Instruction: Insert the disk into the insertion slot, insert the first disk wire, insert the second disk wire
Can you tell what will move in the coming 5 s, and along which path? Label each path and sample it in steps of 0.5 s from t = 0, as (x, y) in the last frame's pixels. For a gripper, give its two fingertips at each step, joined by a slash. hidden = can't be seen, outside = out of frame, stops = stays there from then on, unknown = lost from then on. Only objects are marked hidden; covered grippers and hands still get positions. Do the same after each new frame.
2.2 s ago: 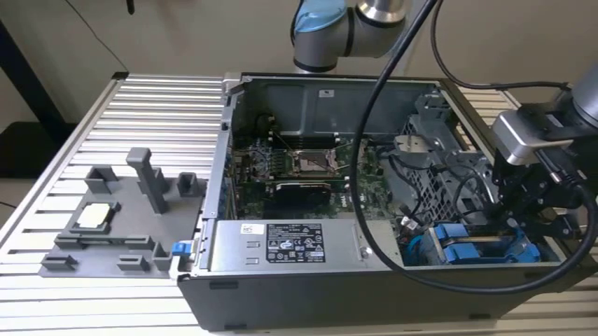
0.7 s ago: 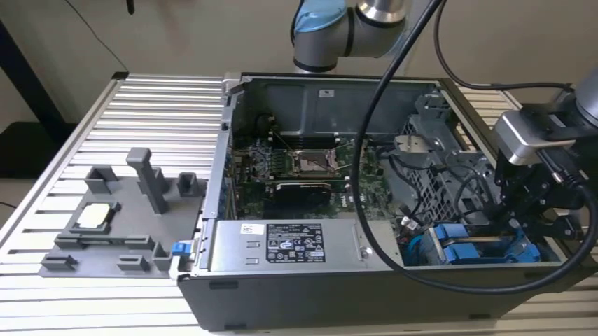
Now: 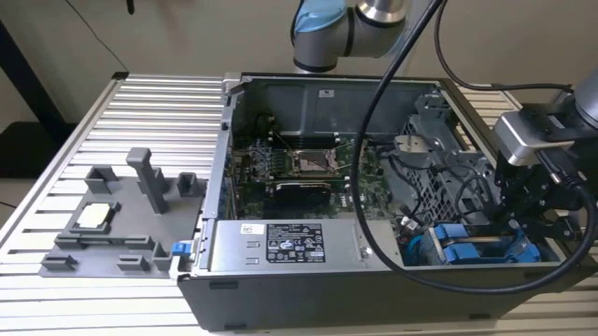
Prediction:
gripper: (498, 218)/(502, 225) (496, 220)/(500, 227) (495, 221)/(499, 228) (496, 216)/(503, 228) (506, 205)/(513, 217) (515, 194)/(523, 207) (516, 193)/(524, 206) (513, 190)/(522, 202) (506, 179)/(513, 191) (497, 168)/(504, 179) (491, 159)/(497, 169)

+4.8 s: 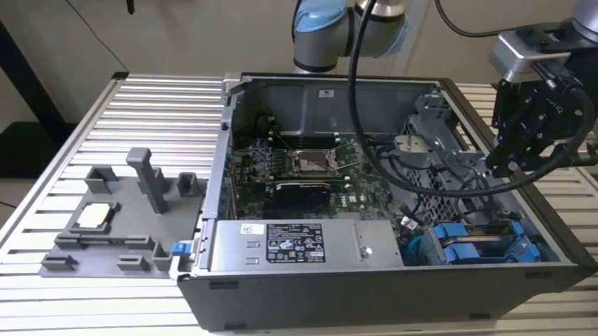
gripper: (493, 162)/(499, 172) (489, 158)/(496, 168) (480, 158)/(487, 168) (471, 158)/(477, 168) (467, 158)/(473, 168) (465, 158)/(471, 168) (465, 158)/(471, 168) (465, 158)/(471, 168) (464, 158)/(469, 168) (463, 162)/(469, 172) (457, 154)/(462, 165)

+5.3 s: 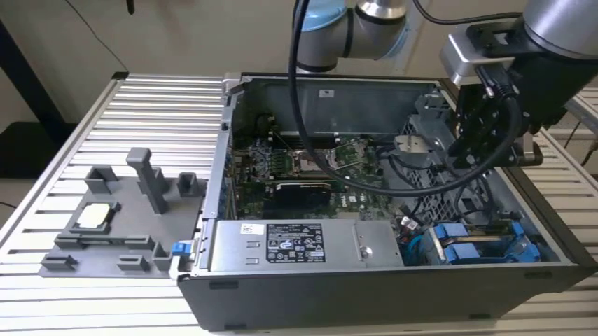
gripper: (456, 154)/(461, 164) (454, 154)/(459, 165) (450, 155)/(456, 166) (447, 158)/(453, 169) (440, 159)/(446, 170) (436, 162)/(441, 173) stops

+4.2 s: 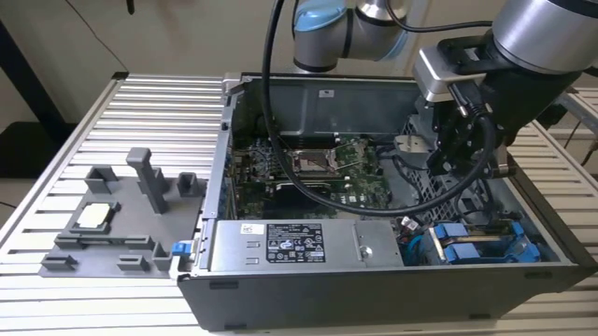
long black disk cable: (420, 169) (421, 170) (421, 171) (422, 174) (425, 177) (429, 180) (433, 181) (437, 182) (442, 183) (446, 184) (447, 186)
gripper: (436, 166)/(438, 170) (436, 166)/(438, 170) (436, 166)/(438, 170) (439, 172)/(440, 176) (444, 179)/(446, 182) (448, 185)/(451, 189) (451, 191)/(454, 195) (458, 197)/(460, 200) (468, 200)/(471, 204) (477, 205)/(479, 209) (483, 209)/(485, 213)

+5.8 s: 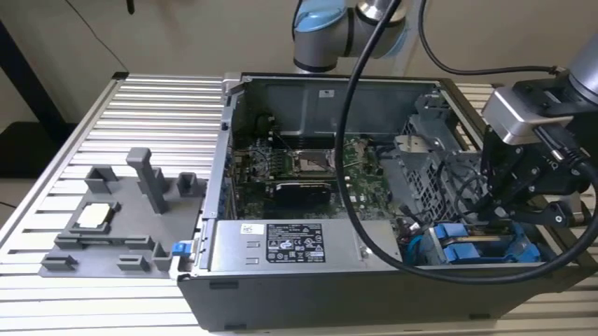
gripper: (484, 210)/(487, 214) (484, 211)/(486, 215) (484, 213)/(487, 217) (485, 215)/(487, 219) (484, 216)/(487, 220) (484, 218)/(487, 222) (483, 219)/(485, 223) (482, 221)/(484, 225) (481, 220)/(485, 226) (484, 213)/(490, 223) (494, 202)/(500, 212)

